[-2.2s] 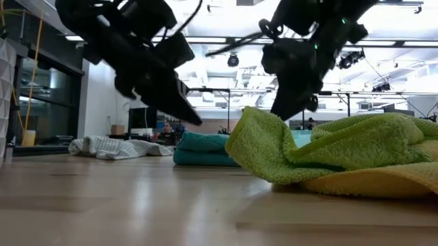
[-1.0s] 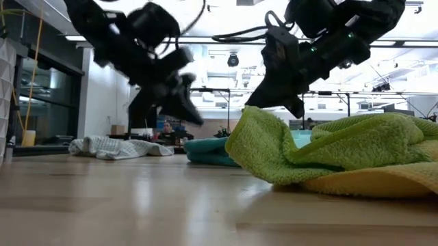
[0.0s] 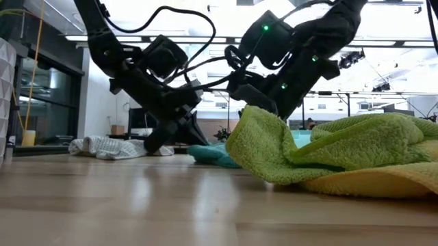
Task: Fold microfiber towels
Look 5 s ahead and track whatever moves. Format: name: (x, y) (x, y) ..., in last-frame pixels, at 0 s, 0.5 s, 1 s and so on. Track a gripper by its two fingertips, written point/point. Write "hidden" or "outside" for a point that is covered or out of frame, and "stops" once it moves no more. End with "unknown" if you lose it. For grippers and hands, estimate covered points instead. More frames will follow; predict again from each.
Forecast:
teal folded towel: (229, 155) (229, 155) (229, 155) (229, 155) (229, 155) (229, 155) (230, 153) (220, 145) (248, 101) (302, 104) (306, 119)
robot's left gripper: (208, 148)/(208, 148) (209, 117)/(209, 117) (207, 74)/(207, 74) (224, 9)/(224, 9) (198, 3)/(198, 3) (177, 11)/(177, 11) (178, 20)/(178, 20) (178, 20)/(178, 20) (178, 20)/(178, 20) (179, 25)/(179, 25) (179, 25)/(179, 25)
robot's right gripper: (234, 164)/(234, 164) (245, 127)/(245, 127) (271, 110)/(271, 110) (260, 95)/(262, 101) (238, 84)/(247, 103) (239, 141)/(254, 152) (241, 167)/(256, 174) (238, 147)/(238, 147) (247, 85)/(247, 85) (319, 87)/(319, 87) (310, 117)/(310, 117)

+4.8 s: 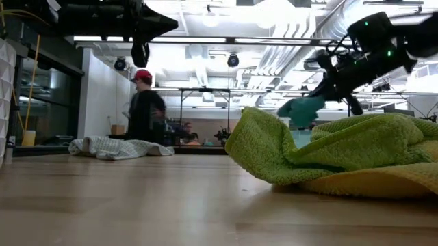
teal folded towel: (302, 111) (311, 133) (307, 137) (293, 122) (285, 113) (277, 104) (284, 112) (295, 124) (304, 135) (307, 139) (307, 139)
robot's right gripper: (306, 100)/(306, 100) (309, 134)/(309, 134) (300, 145)/(300, 145) (283, 114)/(283, 114) (308, 141)/(308, 141) (282, 108)/(282, 108) (280, 105)/(280, 105) (291, 119)/(291, 119) (306, 139)/(306, 139) (311, 147)/(311, 147) (306, 143)/(311, 148)

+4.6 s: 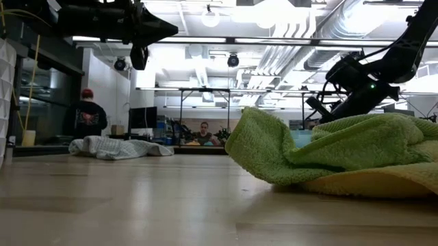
robot's left gripper: (179, 31)/(179, 31) (179, 31)/(179, 31) (178, 34)/(178, 34) (178, 34)/(178, 34) (178, 34)/(178, 34) (179, 34)/(179, 34) (185, 19)/(185, 19) (181, 31)/(181, 31) (145, 87)/(147, 86) (119, 125)/(110, 124) (121, 154)/(110, 157)
robot's right gripper: (310, 147)/(310, 147) (305, 140)/(313, 148) (313, 131)/(322, 136) (314, 150)/(315, 150) (308, 152)/(308, 152) (314, 128)/(314, 128) (284, 72)/(284, 72) (283, 44)/(283, 44) (282, 53)/(282, 53) (283, 62)/(283, 62) (284, 68)/(284, 68)

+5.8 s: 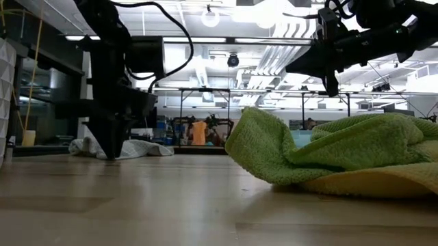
white waffle towel: (118, 148) (118, 148) (118, 148) (122, 145) (142, 128) (171, 117) (161, 139) (153, 147) stops
robot's left gripper: (115, 157)/(111, 158) (114, 157)/(105, 160) (116, 157)/(106, 160) (112, 157)/(111, 158) (182, 58)/(182, 58) (173, 26)/(173, 26) (133, 91)/(133, 91) (81, 107)/(81, 107) (79, 111)/(79, 111) (86, 109)/(86, 109) (86, 110)/(86, 110)
robot's right gripper: (285, 70)/(285, 70) (285, 70)/(285, 70) (286, 73)/(286, 73) (286, 73)/(286, 73) (284, 66)/(284, 66) (284, 62)/(284, 63) (255, 90)/(260, 97) (235, 131)/(239, 133) (242, 150)/(241, 148) (244, 150)/(243, 149) (234, 155)/(235, 156)

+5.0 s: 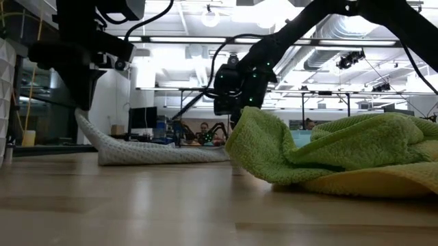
white waffle towel: (154, 150) (163, 132) (173, 114) (182, 96) (185, 100) (176, 120) (163, 133) (156, 135) (158, 135) (160, 136) (163, 138)
robot's left gripper: (86, 110)/(86, 110) (83, 108)/(83, 108) (115, 64)/(115, 64) (126, 43)/(126, 43) (122, 48)/(122, 48) (99, 76)/(99, 76) (31, 126)/(31, 126) (40, 116)/(40, 116) (68, 116)/(68, 116) (90, 109)/(90, 109) (95, 118)/(95, 118)
robot's right gripper: (234, 155)/(235, 156) (238, 156)/(238, 156) (249, 104)/(249, 104) (249, 57)/(249, 57) (256, 55)/(256, 55) (269, 96)/(269, 96) (270, 114)/(270, 114) (265, 107)/(265, 107) (249, 114)/(249, 114) (251, 118)/(251, 118) (251, 129)/(251, 129)

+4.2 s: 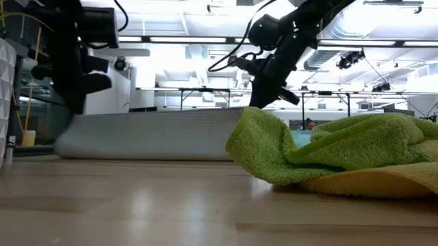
white waffle towel: (159, 135) (161, 137) (164, 139) (165, 143) (163, 152) (163, 154) (163, 154) (163, 154) (163, 154) (161, 153) (159, 151)
robot's left gripper: (79, 114)/(79, 114) (92, 113)/(92, 113) (95, 120)/(95, 120) (93, 118)/(95, 119) (102, 110)/(109, 111) (99, 131)/(107, 132) (104, 145)/(112, 144) (113, 143)/(121, 141) (117, 147)/(124, 145) (117, 151)/(124, 150) (117, 152)/(117, 152)
robot's right gripper: (250, 114)/(250, 114) (248, 126)/(248, 126) (250, 129)/(250, 129) (247, 126)/(250, 127) (240, 111)/(250, 117) stops

